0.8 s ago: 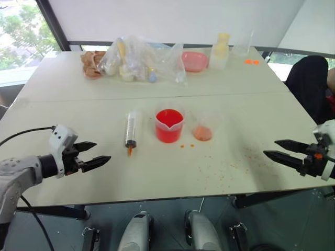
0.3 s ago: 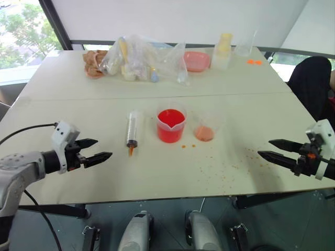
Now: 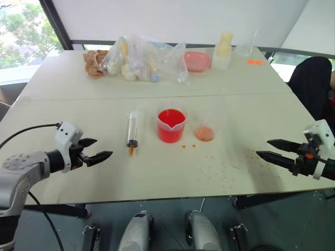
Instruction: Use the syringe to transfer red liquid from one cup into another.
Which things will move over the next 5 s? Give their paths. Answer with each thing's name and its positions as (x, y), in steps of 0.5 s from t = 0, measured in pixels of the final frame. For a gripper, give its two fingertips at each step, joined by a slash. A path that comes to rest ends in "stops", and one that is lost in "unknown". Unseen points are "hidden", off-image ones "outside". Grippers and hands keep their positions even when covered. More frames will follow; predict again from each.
clear syringe with orange tip: (133, 130) (132, 130) (131, 129) (130, 105) (157, 79) (184, 78) (188, 91) (187, 93) (185, 92) (183, 91) (195, 89)
left gripper: (97, 140)/(113, 152) (127, 115)/(131, 119) (133, 117)/(137, 122) (136, 94)/(141, 98) (160, 66)/(168, 72) (186, 64)/(196, 75) (192, 77)/(202, 89) (189, 79)/(199, 91) (186, 79)/(196, 91) (184, 81)/(193, 93) (195, 80)/(205, 92)
right gripper: (266, 142)/(256, 152) (240, 103)/(231, 124) (230, 102)/(220, 125) (233, 96)/(222, 118) (255, 52)/(236, 73) (252, 25)/(230, 48) (218, 41)/(203, 66) (203, 54)/(197, 64) (196, 55)/(194, 59) (212, 39)/(199, 58) (239, 31)/(216, 58)

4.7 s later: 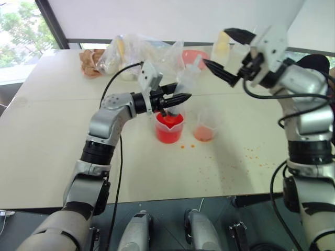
clear syringe with orange tip: (183, 91) (203, 87) (224, 83) (229, 85) (230, 91) (231, 91) (232, 85) (236, 68) (245, 62) (164, 30) (127, 127)
left gripper: (183, 83)/(192, 95) (204, 78)/(214, 90) (225, 73)/(236, 85) (229, 75)/(241, 88) (230, 82)/(241, 95) (231, 83)/(242, 95) (233, 72)/(245, 85) (237, 54)/(252, 68) (245, 46)/(262, 60) (171, 11)/(177, 18) (132, 116)/(137, 120)
right gripper: (224, 30)/(203, 60) (250, 31)/(225, 57) (276, 32)/(248, 55) (277, 33)/(250, 55) (265, 38)/(245, 56) (250, 51)/(245, 56) (252, 56)/(244, 64) (257, 64)/(239, 79) (277, 62)/(251, 79) (245, 81)/(229, 108) (208, 99)/(202, 131)

